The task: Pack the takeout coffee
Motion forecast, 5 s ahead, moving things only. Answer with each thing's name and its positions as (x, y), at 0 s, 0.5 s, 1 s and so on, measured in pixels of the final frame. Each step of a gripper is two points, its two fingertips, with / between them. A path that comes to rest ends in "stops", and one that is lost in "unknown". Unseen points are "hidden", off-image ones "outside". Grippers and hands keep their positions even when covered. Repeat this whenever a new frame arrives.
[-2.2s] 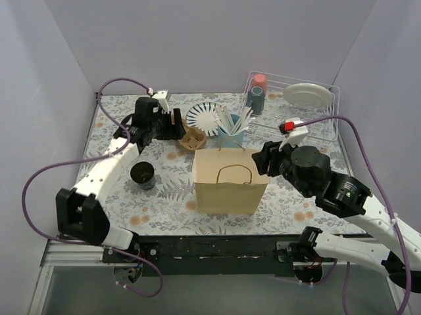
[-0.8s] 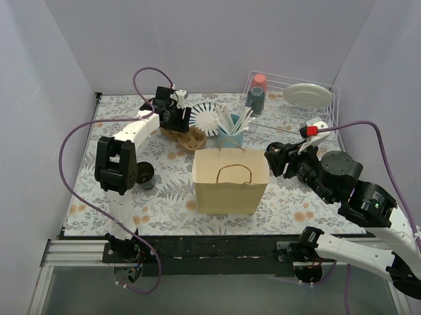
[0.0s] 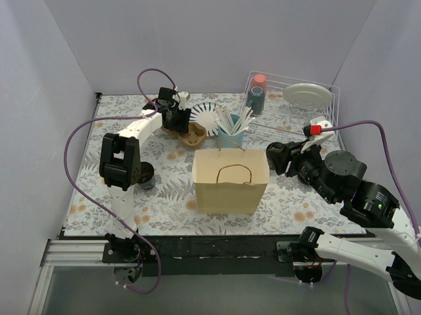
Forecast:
brown pulp cup carrier: (184, 127) (184, 127) (183, 126) (183, 118) (184, 103) (184, 96) (184, 105) (184, 121) (182, 117) (208, 128) (217, 140)
robot's left gripper: (178, 129)/(187, 132) (177, 128)/(187, 131) (176, 128)/(186, 130) (177, 125)/(186, 128) (177, 111)/(187, 111) (176, 80)/(186, 77) (181, 109)/(188, 103) (178, 129)/(185, 123) (177, 123)/(184, 117) (203, 136)/(210, 130) (211, 149)/(218, 143)
robot's right gripper: (267, 150)/(281, 144) (268, 149)/(281, 144) (268, 149)/(280, 144) (271, 147)/(282, 144) (269, 143)/(280, 140) (232, 112)/(243, 109) (244, 126)/(257, 120) (212, 116)/(222, 113) (208, 110)/(221, 106) (238, 130)/(251, 116) (238, 151)/(248, 137)

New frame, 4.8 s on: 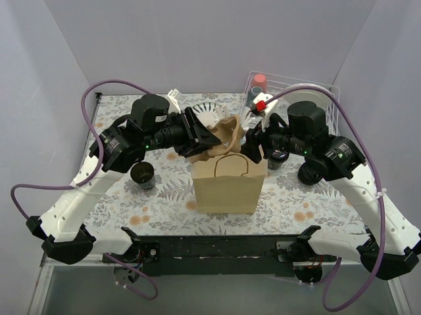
brown pulp cup carrier: (218, 138) (217, 142) (217, 145) (219, 147) (225, 146) (230, 149) (231, 156) (234, 162) (234, 166) (234, 169) (233, 172)
robot's left gripper: (212, 146)/(219, 140) (210, 150)/(217, 144) (212, 160)/(219, 154) (210, 154)/(218, 150) (218, 155)/(226, 151) (226, 153)/(234, 149) (223, 161)/(231, 158) (225, 167)/(234, 165) (224, 166)/(233, 166) (225, 168)/(235, 169) (222, 165)/(231, 168)
robot's right gripper: (237, 149)/(248, 136) (237, 153)/(246, 139) (235, 149)/(239, 143) (236, 145)/(236, 145) (243, 145)/(243, 145) (244, 144)/(244, 144) (244, 144)/(244, 144) (247, 147)/(247, 147) (249, 147)/(249, 147) (250, 149)/(250, 149) (251, 152)/(251, 152)

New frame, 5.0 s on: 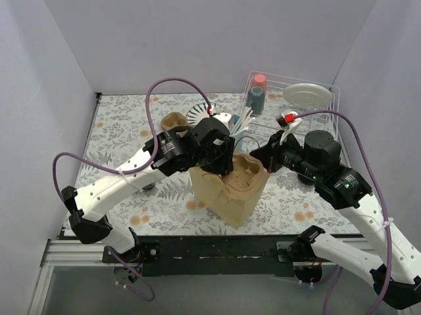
brown pulp cup carrier: (233, 171) (233, 176) (232, 180) (230, 184) (228, 189) hidden hidden (231, 181) hidden hidden hidden
brown paper bag: (228, 187) (227, 188) (227, 188) (227, 188) (227, 187) (229, 184) (231, 177) (233, 172) stops
robot's left gripper: (222, 165)/(232, 168) (219, 166)/(228, 169) (219, 169)/(228, 174) (217, 175)/(226, 180) (213, 175)/(229, 184) (215, 167)/(235, 175) (196, 143)/(221, 149) (181, 140)/(203, 143) (186, 142)/(206, 144) (201, 144)/(211, 145) (205, 150)/(206, 150)
robot's right gripper: (251, 152)/(251, 152) (251, 151)/(251, 151) (250, 150)/(250, 150) (250, 150)/(250, 150) (250, 151)/(250, 151) (249, 151)/(249, 151) (245, 141)/(245, 141) (243, 140)/(244, 138) (247, 138)/(257, 131) (258, 134)/(271, 128) (274, 122)/(294, 120)

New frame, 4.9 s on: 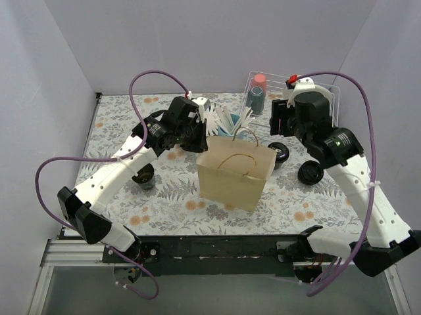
brown paper bag: (236, 172) (230, 178) (226, 182) (226, 182) (226, 182) (226, 182) (226, 182) (226, 182) (226, 182) (228, 178) (228, 179)
dark lidded coffee cup: (277, 156) (277, 156) (277, 156) (277, 156) (277, 149) (278, 141) (273, 134) (243, 124) (222, 138) (226, 152) (232, 163)
robot's left gripper: (206, 148)/(208, 149) (192, 156)/(204, 158) (190, 157)/(203, 160) (189, 157)/(202, 160) (188, 158)/(201, 160) (187, 158)/(201, 160) (187, 158)/(197, 159) (187, 158)/(200, 157) (189, 160)/(201, 159) (189, 160)/(201, 159) (191, 156)/(203, 155)
robot's right gripper: (271, 121)/(290, 119) (271, 142)/(292, 142) (269, 148)/(289, 148) (270, 148)/(288, 148) (270, 148)/(288, 148) (270, 149)/(287, 148) (272, 120)/(290, 118) (258, 103)/(272, 91) (221, 149)/(232, 132) (227, 156)/(240, 141) (233, 167)/(245, 150)

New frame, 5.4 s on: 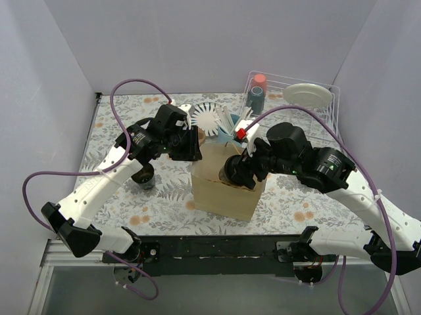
brown paper bag: (228, 182) (227, 182) (227, 176) (227, 175) (228, 180) (226, 186) (224, 190) (230, 190) (234, 190) (234, 192) (235, 194)
robot's left gripper: (193, 157)/(201, 157) (195, 161)/(197, 161) (200, 160)/(201, 160) (202, 170)/(203, 171) (200, 176)/(201, 177) (198, 183)/(199, 184) (187, 180)/(195, 184) (196, 182)/(197, 183) (201, 192)/(202, 193) (201, 196)/(202, 197) (201, 197)/(202, 198)
robot's right gripper: (233, 176)/(244, 159) (232, 181)/(243, 163) (231, 180)/(242, 160) (234, 183)/(243, 163) (238, 190)/(246, 170) (233, 191)/(240, 171) (230, 198)/(237, 179) (238, 197)/(246, 178) (237, 198)/(244, 179) (237, 200)/(244, 182) (240, 198)/(247, 179)

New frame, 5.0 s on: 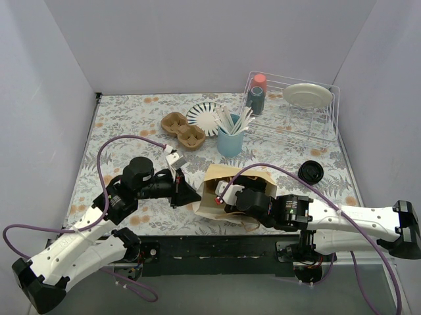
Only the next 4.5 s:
brown paper bag: (235, 194) (234, 194) (235, 193) (235, 193) (235, 192) (234, 192) (233, 191) (232, 189) (230, 187) (230, 184)
robot's right gripper: (239, 198)/(247, 179) (245, 199)/(251, 182) (246, 199)/(251, 182) (244, 196)/(249, 178) (242, 194)/(248, 177) (241, 193)/(247, 177) (241, 191)/(248, 175) (238, 190)/(245, 173) (238, 186)/(245, 170) (237, 185)/(244, 169)

